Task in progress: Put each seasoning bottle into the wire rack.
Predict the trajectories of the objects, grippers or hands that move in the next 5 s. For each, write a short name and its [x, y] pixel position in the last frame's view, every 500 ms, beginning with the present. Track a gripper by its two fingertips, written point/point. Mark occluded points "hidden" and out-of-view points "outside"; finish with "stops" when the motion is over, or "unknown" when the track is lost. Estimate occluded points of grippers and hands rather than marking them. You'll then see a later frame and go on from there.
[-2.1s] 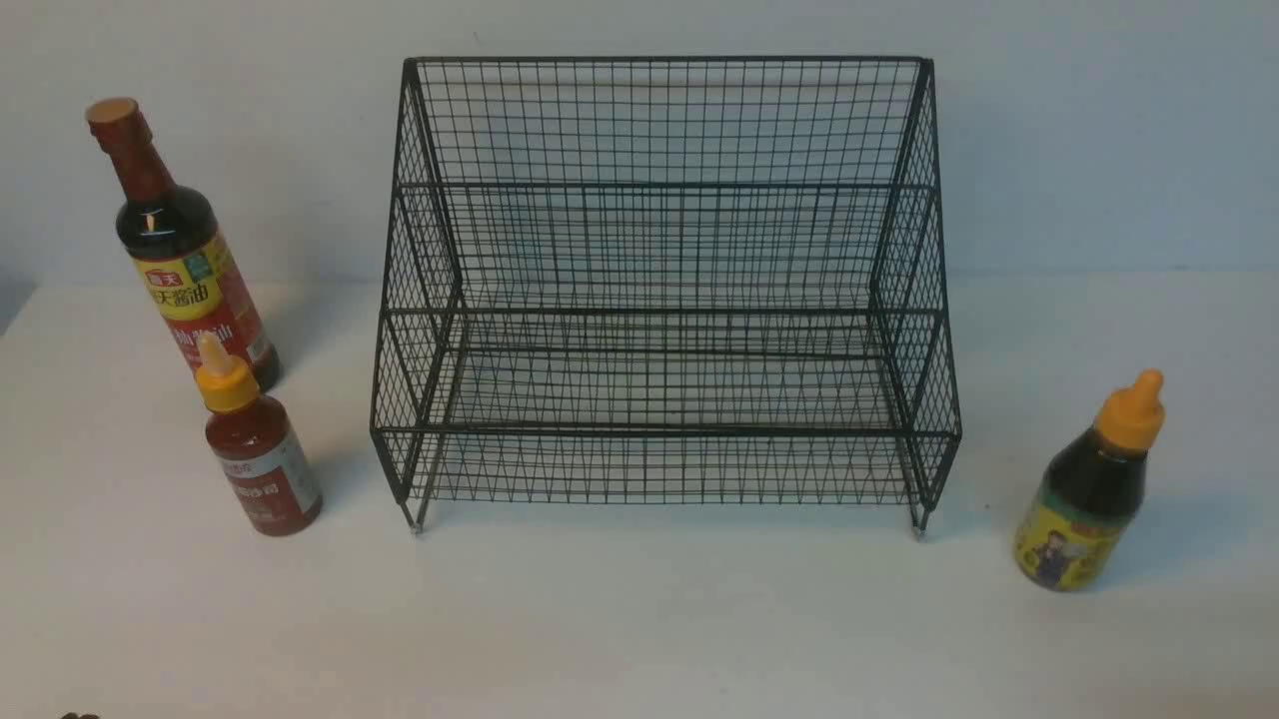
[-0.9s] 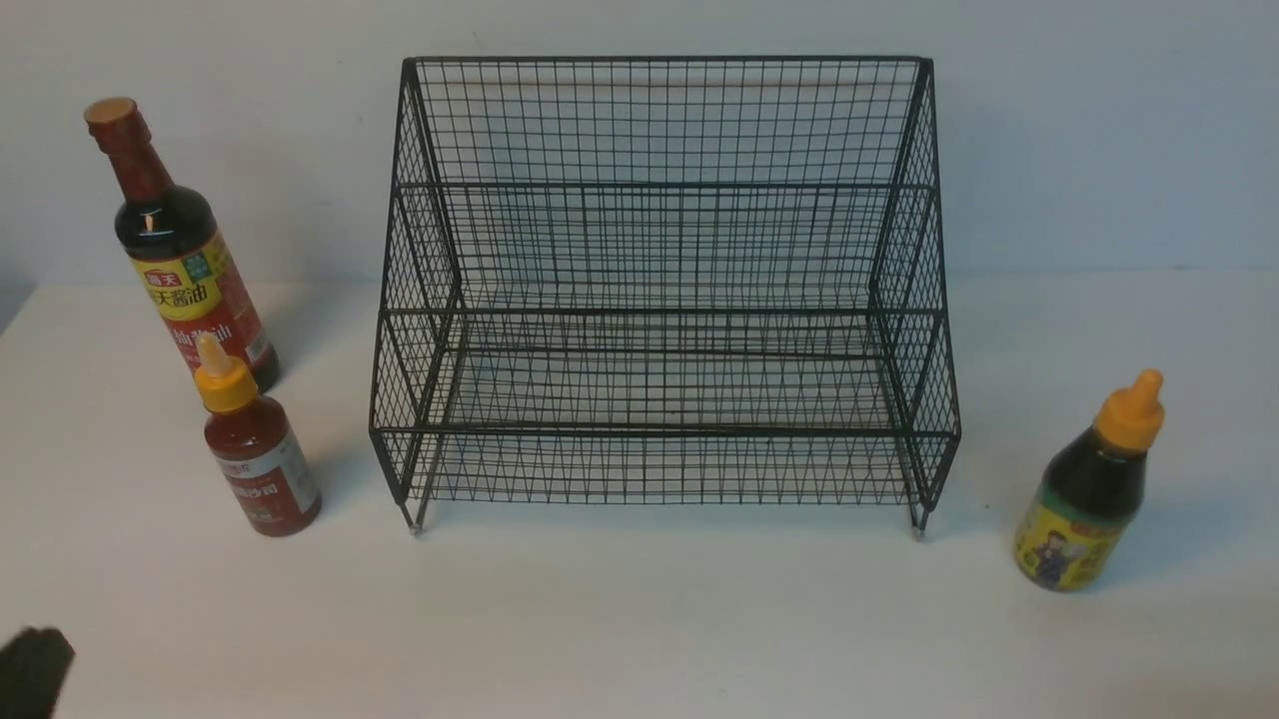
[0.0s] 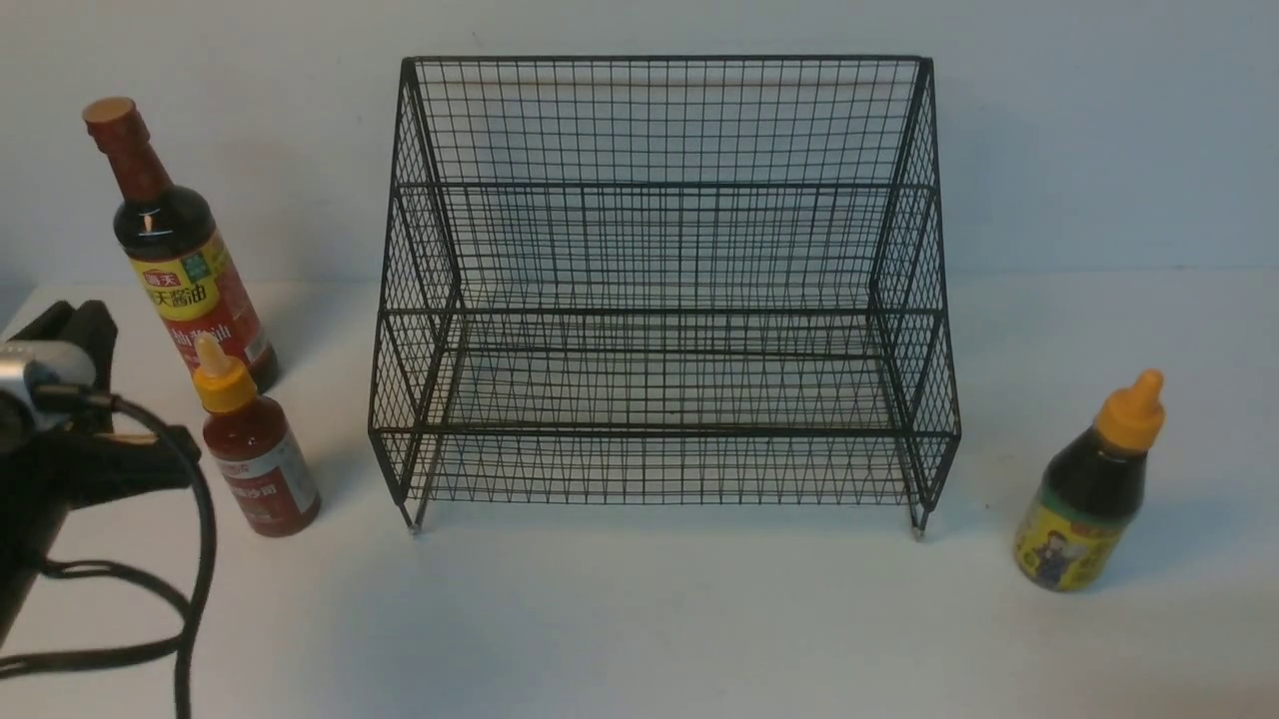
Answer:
small red sauce bottle with yellow cap: [254, 445] [254, 445] [254, 445] [226, 412] [211, 357] [329, 315] [468, 329] [476, 370] [482, 393] stops
robot's left gripper: [76, 304]/[95, 304] [134, 268]/[213, 264] [169, 295]/[242, 286] [222, 337]/[265, 337] [120, 185]/[172, 182] [302, 164]/[349, 160] [450, 191]/[493, 193] [480, 274]/[520, 280] [465, 276]/[539, 289] [253, 106]/[261, 107] [244, 284]/[244, 284]

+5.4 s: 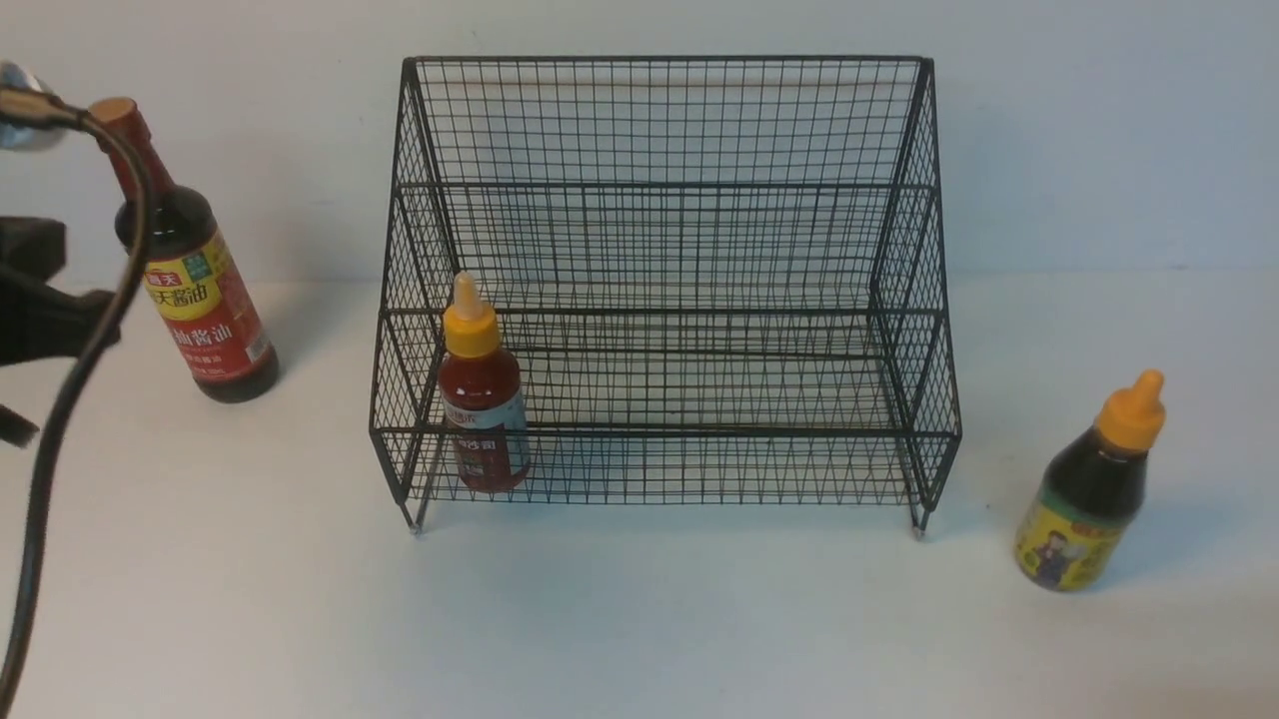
tall soy sauce bottle: [186, 266] [186, 266] [186, 266] [186, 266] [186, 266] [186, 266] [160, 251] [116, 228] [224, 78] [362, 49] [497, 121]
robot's left gripper: [47, 204]/[47, 204] outside [39, 135]/[44, 135] [23, 43]/[100, 43] [57, 28]/[132, 25] [89, 89]/[159, 85] [116, 116]/[162, 113] [29, 20]/[86, 18] outside outside outside

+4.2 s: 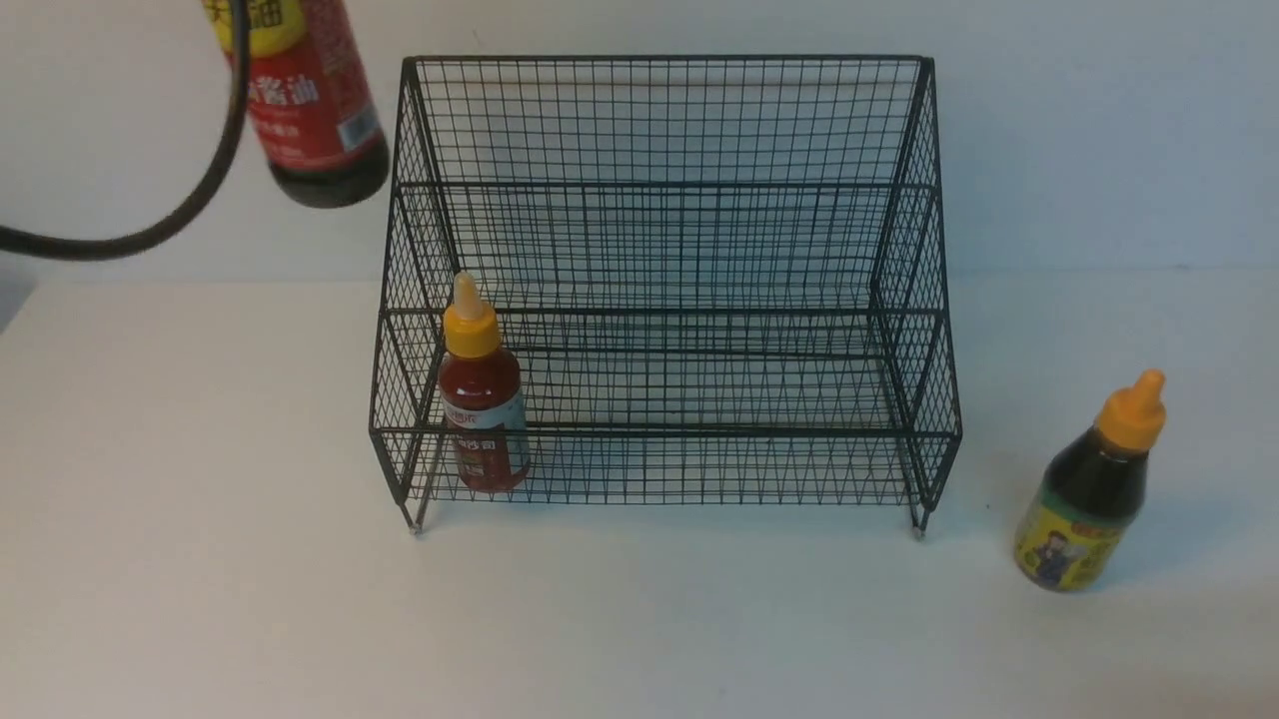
tall soy sauce bottle: [274, 8] [439, 84] [506, 147] [557, 206] [592, 252] [599, 266] stops
robot's left gripper: outside outside outside [566, 22]/[611, 28] [596, 92]/[639, 100] [594, 70]/[651, 79] outside outside outside outside outside

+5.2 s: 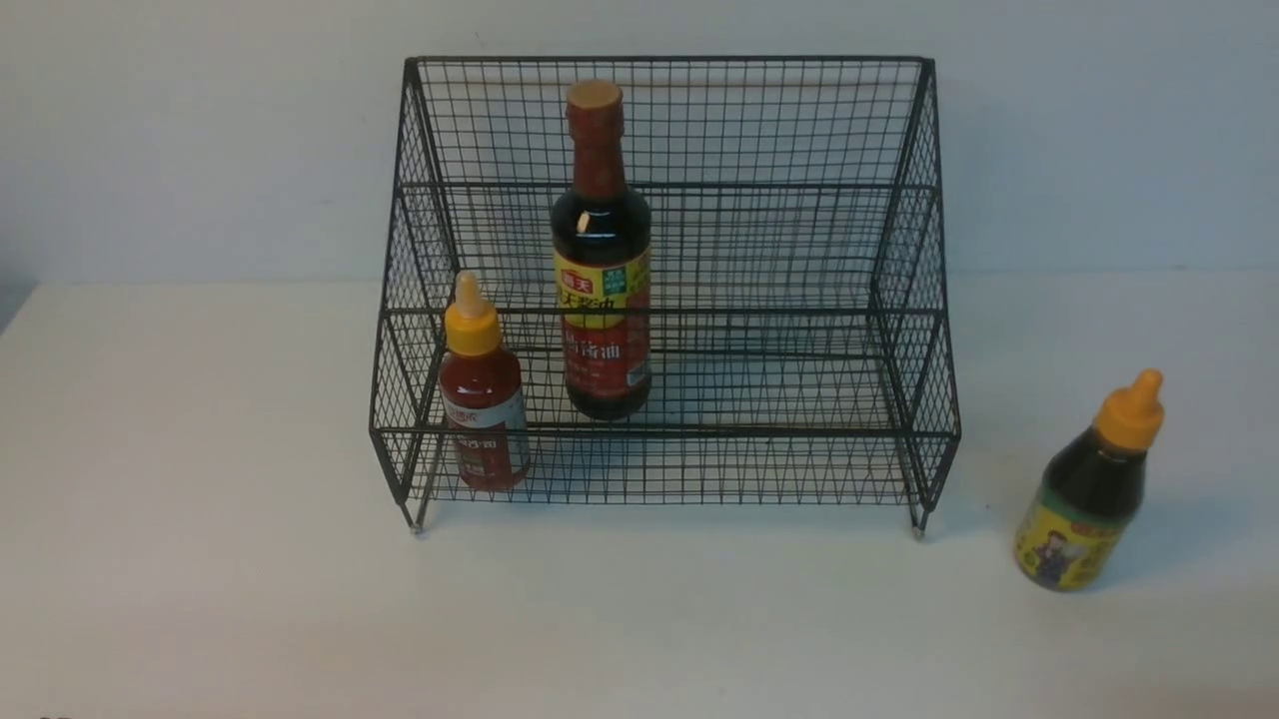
dark sauce bottle with orange cap: [1087, 493] [1087, 493] [1087, 493] [1087, 493] [1087, 493] [1087, 493] [1087, 493] [1087, 493] [1087, 493] [1045, 442] [974, 357]
robot's right gripper: outside outside outside outside outside outside outside [1162, 323]/[1241, 322] [1088, 373]/[1160, 371] [1060, 371]/[1106, 361] [1087, 115]/[1139, 101]

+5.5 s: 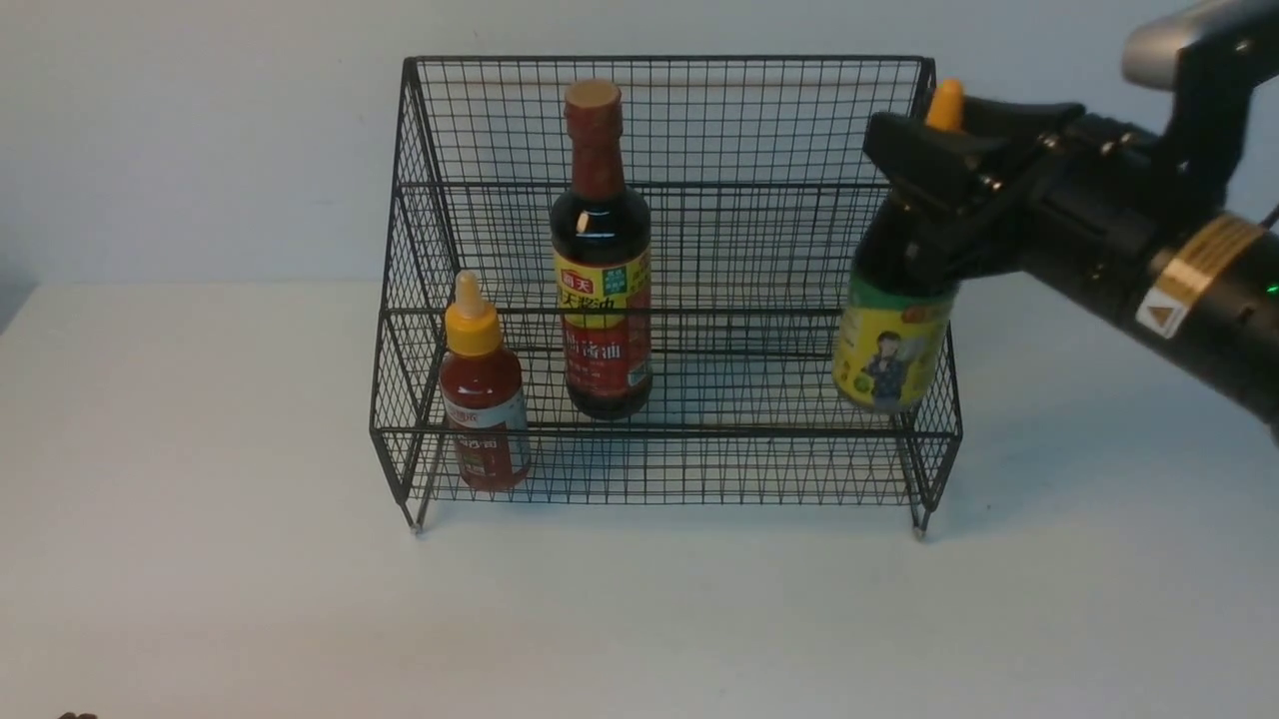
dark sauce bottle with orange cap: [903, 272] [884, 283] [864, 294] [847, 324] [830, 358] [821, 383] stops
robot's right gripper: [866, 125]/[907, 109] [814, 159]/[850, 146] [811, 171]/[848, 148] [805, 198]/[841, 176] [779, 245]/[812, 227] [775, 260]/[809, 242] [826, 158]/[882, 132] outside outside outside outside

